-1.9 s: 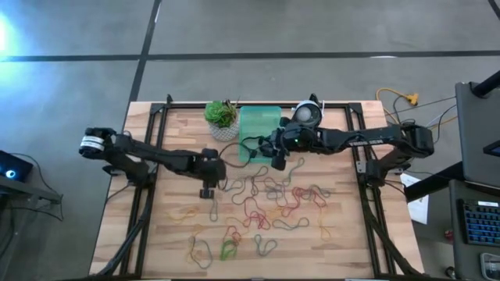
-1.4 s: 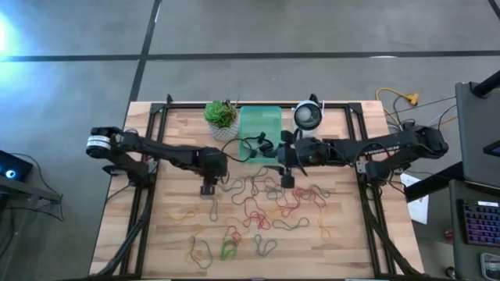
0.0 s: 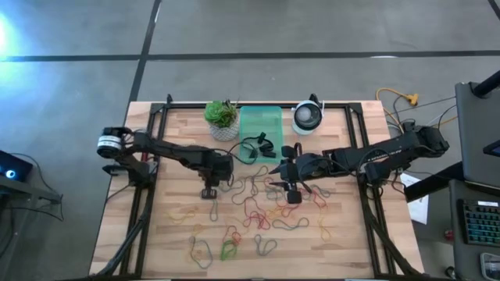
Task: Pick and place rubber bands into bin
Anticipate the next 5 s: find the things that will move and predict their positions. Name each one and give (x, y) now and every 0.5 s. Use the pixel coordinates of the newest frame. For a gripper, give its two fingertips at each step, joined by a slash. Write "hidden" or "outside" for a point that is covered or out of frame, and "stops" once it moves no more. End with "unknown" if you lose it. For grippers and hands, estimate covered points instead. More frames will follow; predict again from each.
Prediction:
robot's left gripper: (218, 182)/(218, 182) (221, 182)/(221, 182) (221, 180)/(220, 187) (216, 176)/(216, 186) (222, 182)/(222, 191) (222, 189)/(221, 198) (221, 189)/(220, 198) (220, 195)/(220, 198) (222, 200)/(222, 200) (229, 215)/(229, 215) (235, 216)/(235, 216)

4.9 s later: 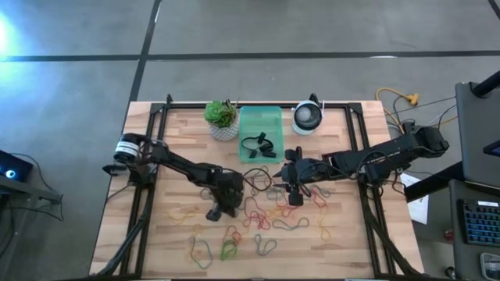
gray-green rubber band: hidden (241, 186) (246, 174) (250, 164) (253, 155) (255, 150) stops
robot's left gripper: (234, 216)/(234, 216) (240, 209)/(240, 209) (248, 183)/(248, 183) (254, 150)/(254, 150) (254, 147)/(254, 147) (253, 144)/(254, 149) (244, 161)/(244, 168) (232, 177)/(231, 184) (224, 183)/(224, 190) (221, 188)/(220, 195) (219, 190)/(218, 197)
robot's right gripper: (274, 185)/(273, 178) (274, 185)/(274, 178) (274, 185)/(274, 178) (274, 185)/(274, 178) (274, 185)/(274, 178) (274, 185)/(274, 178) (292, 182)/(291, 175) (293, 174)/(292, 168) (292, 176)/(290, 170) (293, 178)/(292, 172) (294, 178)/(294, 177)

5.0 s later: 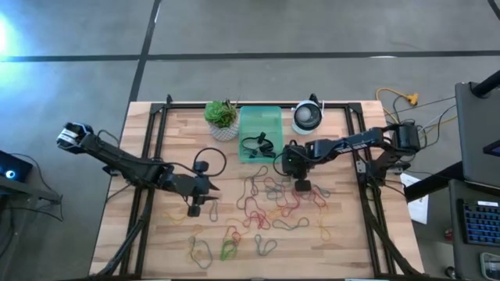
gray-green rubber band: (293, 173) (291, 173) (285, 168) (272, 154) hidden (260, 144) stops
robot's left gripper: (219, 190)/(218, 197) (216, 190)/(215, 197) (216, 190)/(215, 197) (216, 190)/(215, 197) (216, 190)/(215, 197) (215, 190)/(215, 197) (210, 189)/(210, 196) (201, 189)/(199, 195) (199, 190)/(198, 195) (210, 192)/(208, 197) (214, 193)/(213, 199)
robot's right gripper: (294, 178)/(294, 177) (293, 175)/(293, 175) (286, 164)/(286, 164) (271, 148)/(271, 148) (262, 135)/(262, 135) (261, 131)/(261, 131) (261, 135)/(262, 132) (255, 149)/(256, 142) (258, 169)/(257, 161) (264, 184)/(263, 176) (267, 187)/(265, 179)

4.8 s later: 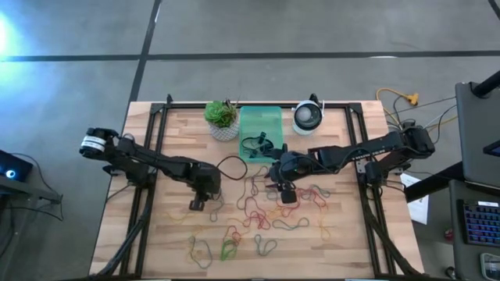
gray-green rubber band: (215, 205) (217, 205) (219, 206) (221, 206) (227, 193) (238, 165) (246, 144) (248, 141) (249, 143) stops
robot's left gripper: (213, 193)/(211, 198) (218, 193)/(217, 199) (224, 198)/(223, 203) (228, 195)/(228, 195) (233, 176)/(233, 176) (242, 158)/(242, 158) (245, 128)/(245, 128) (253, 132)/(253, 132) (258, 133)/(259, 136) (244, 141)/(245, 144) (234, 152)/(235, 156)
robot's right gripper: (266, 187)/(265, 179) (267, 187)/(265, 179) (269, 188)/(267, 181) (270, 189)/(268, 181) (270, 189)/(268, 182) (269, 188)/(268, 182) (269, 188)/(268, 182) (270, 189)/(269, 183) (273, 190)/(272, 184) (295, 190)/(295, 185) (293, 189)/(293, 184)

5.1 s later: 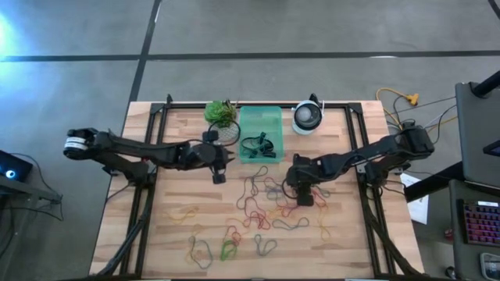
red rubber band: (291, 201) (291, 201) (291, 201) (286, 197) (280, 189) (271, 170) (262, 151) stops
robot's left gripper: (233, 153)/(234, 157) (231, 156)/(232, 160) (231, 157)/(232, 161) (238, 154)/(238, 158) (237, 154)/(238, 158) (234, 158)/(235, 162) (235, 171)/(236, 174) (235, 179)/(235, 183) (229, 196)/(229, 200) (206, 206)/(205, 209) (194, 210)/(194, 213)
robot's right gripper: (293, 189)/(293, 183) (296, 190)/(295, 186) (294, 187)/(294, 187) (285, 180)/(285, 180) (276, 170)/(276, 170) (268, 148)/(268, 148) (269, 125)/(269, 125) (267, 133)/(267, 131) (268, 143)/(268, 137) (266, 162)/(266, 157) (266, 175)/(265, 171)

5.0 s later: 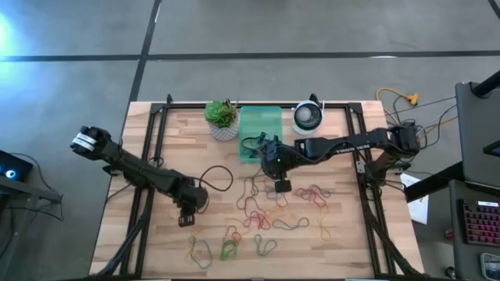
yellow rubber band: (182, 215) (182, 215) (182, 215) (182, 215) (182, 215) hidden hidden (252, 158) (258, 149) (262, 145) (262, 145)
robot's left gripper: (194, 210)/(194, 213) (191, 213)/(191, 216) (189, 214)/(189, 218) (188, 214)/(188, 218) (188, 217)/(188, 217) (202, 207)/(202, 207) (228, 187)/(228, 187) (247, 156)/(247, 156) (258, 131)/(258, 131) (263, 136)/(263, 136) (263, 136)/(263, 136)
robot's right gripper: (266, 175)/(265, 171) (267, 190)/(266, 187) (267, 195)/(266, 191) (266, 195)/(266, 192) (266, 195)/(265, 192) (266, 197)/(265, 193) (277, 205)/(275, 202) (295, 186)/(296, 183) (301, 186)/(301, 183) stops

